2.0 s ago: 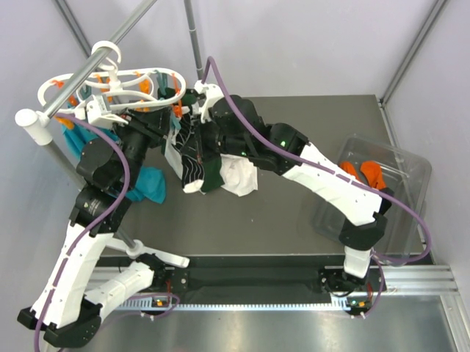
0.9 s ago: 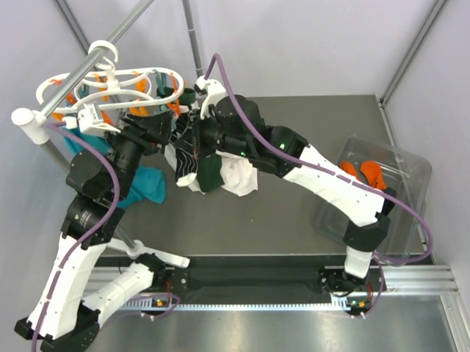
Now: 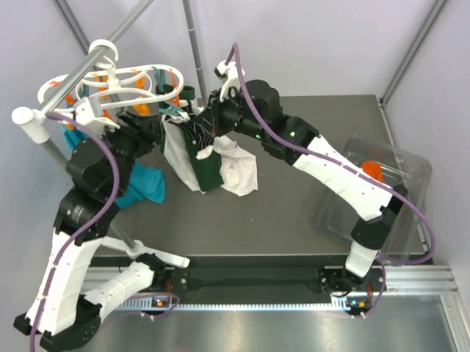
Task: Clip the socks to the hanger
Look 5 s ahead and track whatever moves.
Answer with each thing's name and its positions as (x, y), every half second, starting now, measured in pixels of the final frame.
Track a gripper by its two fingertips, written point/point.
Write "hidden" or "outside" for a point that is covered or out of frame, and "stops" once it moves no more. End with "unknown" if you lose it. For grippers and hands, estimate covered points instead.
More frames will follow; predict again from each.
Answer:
black striped sock: (197, 134) (196, 134) (192, 137) (190, 140) (201, 138) (201, 140) stops
orange sock: hidden hidden hidden hidden hidden (352, 178) (352, 178) (352, 178) (354, 181) (357, 186) (360, 191)
white round clip hanger: (111, 86) (111, 87) (111, 88) (111, 88) (115, 89) (117, 91) stops
robot's left gripper: (141, 123)/(156, 115) (134, 116)/(150, 107) (137, 107)/(143, 105) (142, 106)/(148, 103) (151, 111)/(157, 109) (152, 114)/(157, 112) (153, 115)/(158, 112) (154, 114)/(159, 112) (156, 114)/(161, 112) stops
robot's right gripper: (195, 118)/(195, 118) (193, 119)/(193, 119) (190, 123)/(194, 120) (196, 139)/(209, 132) (271, 134)/(284, 132) (357, 167)/(366, 172) (348, 165)/(360, 171) (354, 174)/(354, 174) (360, 168)/(368, 177) (347, 180)/(359, 187) (358, 181)/(358, 181)

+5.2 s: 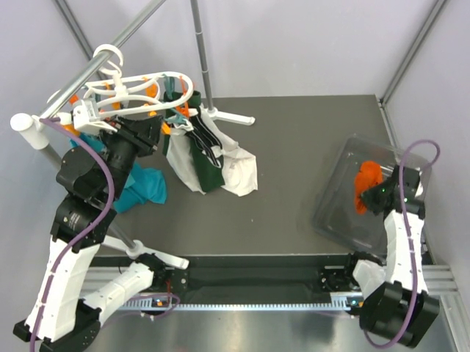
black striped sock: (201, 144) (201, 148) (203, 147) (206, 146) (206, 147) (206, 147) (206, 147) (205, 148) (202, 153) (202, 156) (202, 157)
orange sock: (362, 193) (341, 207) (341, 208) (341, 208) (340, 208) (343, 201) (338, 179) (281, 169) (190, 200) (177, 178) (173, 166)
white round clip hanger: (120, 94) (121, 96) (123, 96) (126, 96) (127, 96) (127, 96) (127, 96) (126, 97) (124, 100) stops
robot's left gripper: (157, 118)/(162, 116) (157, 121)/(162, 119) (160, 121)/(164, 119) (165, 122)/(169, 120) (165, 122)/(170, 121) (165, 122)/(170, 121) (165, 123)/(169, 121) (164, 123)/(168, 122) (160, 126)/(164, 125) (159, 130)/(163, 129) (161, 131)/(165, 130)
robot's right gripper: (360, 197)/(360, 197) (349, 196)/(352, 205) (350, 181)/(365, 183) (338, 198)/(347, 189) (336, 215)/(341, 205) (338, 209)/(338, 209) (363, 178)/(363, 178) (294, 169)/(294, 169) (188, 201)/(188, 201) (182, 167)/(182, 167) (172, 164)/(172, 164)

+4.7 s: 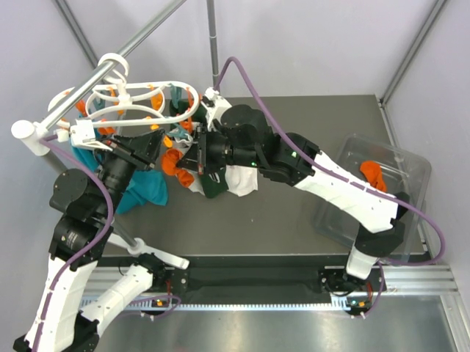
black striped sock: (203, 156) (202, 158) (203, 157) (202, 154) (195, 147) (188, 140) (192, 130) (192, 121) (186, 126) stops
orange sock: (176, 167) (172, 165) (174, 160) (178, 154) (177, 150) (179, 139) (192, 112) (193, 107) (182, 123) stops
white round clip hanger: (124, 103) (126, 103) (126, 103) (126, 102) (123, 97) (122, 93) (127, 89) stops
robot's left gripper: (160, 130)/(164, 129) (161, 131)/(165, 130) (161, 131)/(165, 131) (161, 131)/(166, 130) (161, 138)/(173, 137) (148, 149)/(165, 146) (106, 150)/(117, 148) (137, 128)/(153, 119) (123, 134)/(138, 128) (88, 149)/(94, 149) (63, 165)/(68, 165)
robot's right gripper: (178, 165)/(178, 165) (171, 162)/(171, 162) (176, 154)/(176, 154) (178, 152)/(178, 152) (178, 147)/(178, 147) (178, 135)/(178, 135) (209, 99)/(210, 99) (206, 96)/(210, 95) (202, 128)/(215, 121) (151, 155)/(166, 137) (127, 148)/(145, 125)

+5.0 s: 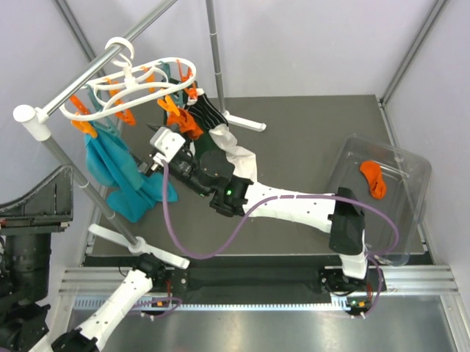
orange sock: (184, 123) (189, 117) (188, 120) (186, 120) (188, 118) (195, 113) (188, 111) (187, 109) (182, 111) stops
robot's left gripper: (63, 166)/(67, 165) (65, 168)/(70, 166) (68, 168)/(72, 166) (69, 168)/(73, 166) (91, 151)/(97, 147) (126, 128)/(141, 117) (127, 127)/(138, 113) (135, 116)/(139, 108) (134, 111)/(135, 111) stops
robot's right gripper: (128, 148)/(146, 125) (131, 134)/(147, 110) (123, 127)/(133, 108) (124, 127)/(130, 117) (132, 124)/(134, 121) (142, 126)/(144, 123) (142, 127)/(145, 124) (143, 128)/(146, 125) (148, 146)/(164, 126) (320, 144)/(344, 141) (383, 177)/(398, 189)

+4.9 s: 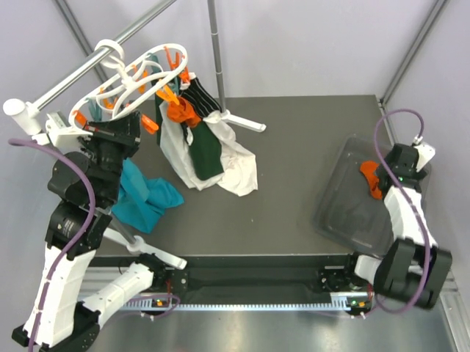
orange sock: (374, 179) (374, 179) (362, 159) (318, 152) (265, 156) (337, 181) (382, 206) (383, 211) (383, 211) (377, 207) (363, 199)
robot's right gripper: (385, 173)/(401, 184) (376, 185)/(385, 195) (378, 176)/(378, 176) (335, 153)/(335, 153) (282, 159)/(282, 159) (351, 182)/(351, 182) (365, 189)/(371, 210) (380, 180)/(398, 198) (384, 201)/(398, 215) (379, 205)/(385, 213) (367, 198)/(367, 198)

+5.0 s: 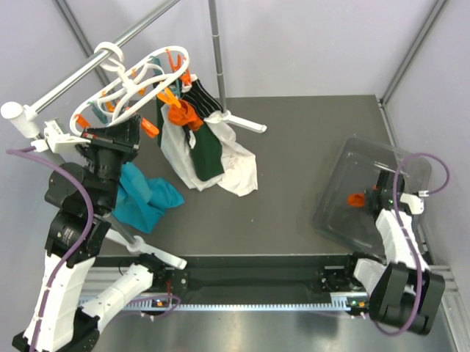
orange sock: (363, 199) (358, 195) (355, 193) (355, 193) (354, 191) hidden (326, 155) (221, 158) (170, 156) (167, 157) (163, 155)
robot's right gripper: (367, 200)/(367, 200) (358, 179)/(363, 199) (348, 179)/(375, 179) (346, 192)/(365, 186) (349, 193)/(360, 188) (360, 185)/(360, 185) (329, 154)/(329, 154) (219, 156)/(219, 156) (166, 153)/(166, 153) (165, 155)/(165, 155) (160, 149)/(160, 149)

